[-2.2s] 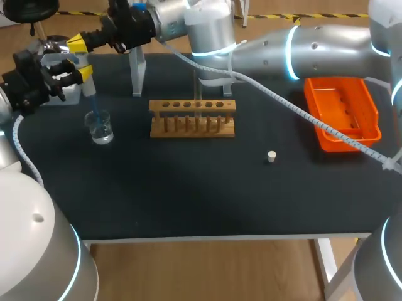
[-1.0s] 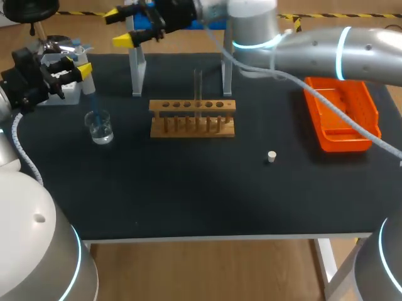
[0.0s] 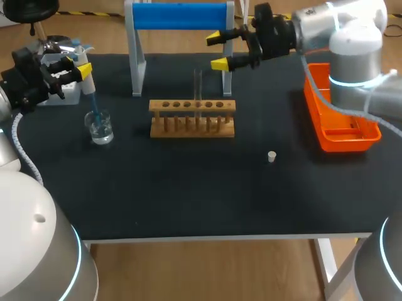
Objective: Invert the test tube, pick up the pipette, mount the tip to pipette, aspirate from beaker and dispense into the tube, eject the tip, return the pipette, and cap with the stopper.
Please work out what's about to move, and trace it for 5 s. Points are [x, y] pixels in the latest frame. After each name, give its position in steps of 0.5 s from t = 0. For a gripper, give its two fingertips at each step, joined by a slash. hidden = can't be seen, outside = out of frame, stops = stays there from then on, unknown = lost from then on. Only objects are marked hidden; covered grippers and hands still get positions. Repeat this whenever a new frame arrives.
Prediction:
white pipette with blue tip: [86, 75] [86, 75] [86, 75] [86, 75] [86, 75] [86, 75] [86, 75] [86, 75] [86, 72] [88, 63] [89, 53]
robot's left gripper: [85, 59]/[90, 64] [85, 59]/[90, 64] [85, 59]/[90, 64] [85, 59]/[90, 64] [85, 59]/[90, 64] [85, 59]/[90, 64] [85, 59]/[90, 64] [85, 59]/[90, 64] [84, 57]/[89, 62] [81, 49]/[87, 54] [88, 36]/[93, 42]
robot's right gripper: [209, 65]/[204, 44] [217, 81]/[213, 60] [217, 94]/[213, 72] [203, 100]/[199, 79] [194, 101]/[191, 80] [192, 100]/[190, 79] [190, 101]/[188, 80] stops

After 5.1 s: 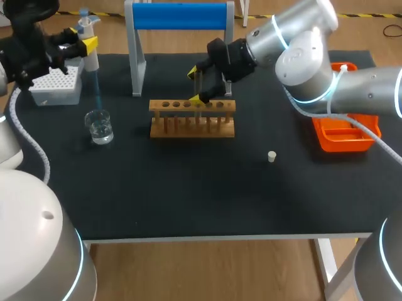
white pipette with blue tip: [90, 51] [117, 35] [144, 19] [171, 2] [185, 2] [194, 2] [196, 4] [196, 8] stops
robot's left gripper: [90, 32]/[96, 38] [116, 2]/[121, 7] outside outside outside outside outside outside outside stops

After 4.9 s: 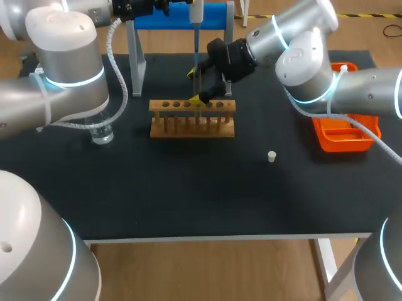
white pipette with blue tip: [197, 9] [198, 12] [197, 13] [196, 14] [196, 15] [200, 19] [201, 20] [200, 21] stops
robot's left gripper: outside outside outside outside outside outside outside/[211, 2] outside/[211, 2] outside/[210, 3] stops

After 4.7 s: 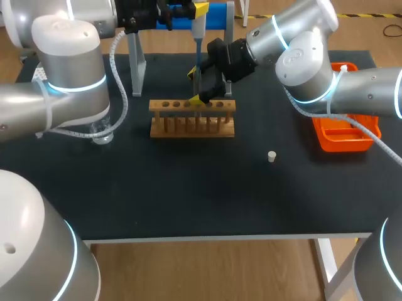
white pipette with blue tip: [199, 23] [198, 23] [198, 25] [198, 26] [197, 29] stops
robot's left gripper: outside/[208, 4] outside/[208, 6] [204, 1]/[207, 6] [203, 3]/[207, 8] [203, 5]/[206, 11] stops
robot's right gripper: [189, 102]/[187, 80] [189, 102]/[187, 80] [189, 102]/[187, 80] [189, 102]/[187, 80] [189, 102]/[187, 80] [189, 102]/[187, 80] [189, 102]/[187, 80] [190, 101]/[188, 79] [207, 100]/[209, 78] [233, 95]/[236, 72] [250, 52]/[251, 26]

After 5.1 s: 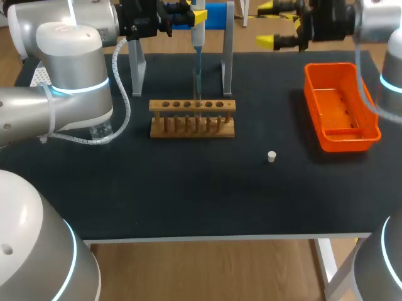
robot's right gripper: [253, 40]/[254, 14] outside outside outside outside outside outside outside outside outside [239, 25]/outside

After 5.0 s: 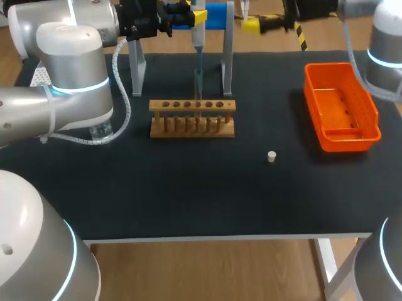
robot's right gripper: [239, 25]/outside [251, 71]/[247, 46] [236, 81]/[232, 59] [217, 89]/[212, 69] [204, 92]/[201, 72] [196, 98]/[193, 77] [189, 101]/[188, 80] stops

